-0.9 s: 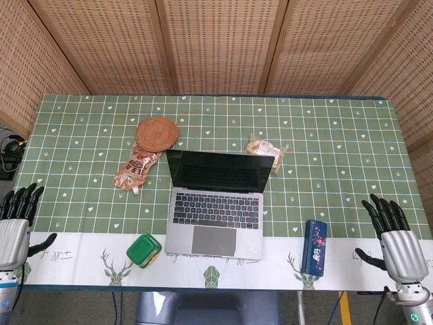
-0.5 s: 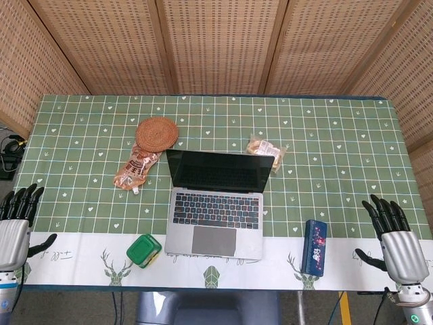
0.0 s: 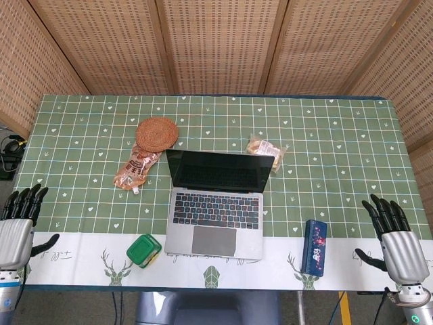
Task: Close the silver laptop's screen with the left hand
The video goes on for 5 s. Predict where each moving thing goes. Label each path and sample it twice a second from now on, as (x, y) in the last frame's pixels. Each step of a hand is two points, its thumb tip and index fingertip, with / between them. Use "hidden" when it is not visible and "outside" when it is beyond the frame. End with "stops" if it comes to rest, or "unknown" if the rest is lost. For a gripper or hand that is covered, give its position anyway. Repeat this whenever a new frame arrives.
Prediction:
silver laptop: (216, 204) (216, 204) (216, 204) (216, 204) (216, 204) (216, 210) (215, 223) stops
left robot hand: (58, 235)/(47, 188) (71, 204)/(78, 172) (125, 169)/(145, 142) (171, 162)/(196, 133) (195, 167)/(220, 141) (202, 176)/(221, 160) (203, 196)/(221, 188) (194, 223)/(212, 217) (192, 235)/(209, 229) (191, 240)/(208, 235) (188, 241)/(205, 236)
right robot hand: (357, 250)/(363, 202) (359, 247)/(368, 198) (367, 242)/(381, 193) (375, 238)/(392, 189) (379, 237)/(399, 187) (380, 237)/(401, 187) (380, 238)/(398, 188) (376, 240)/(394, 190) stops

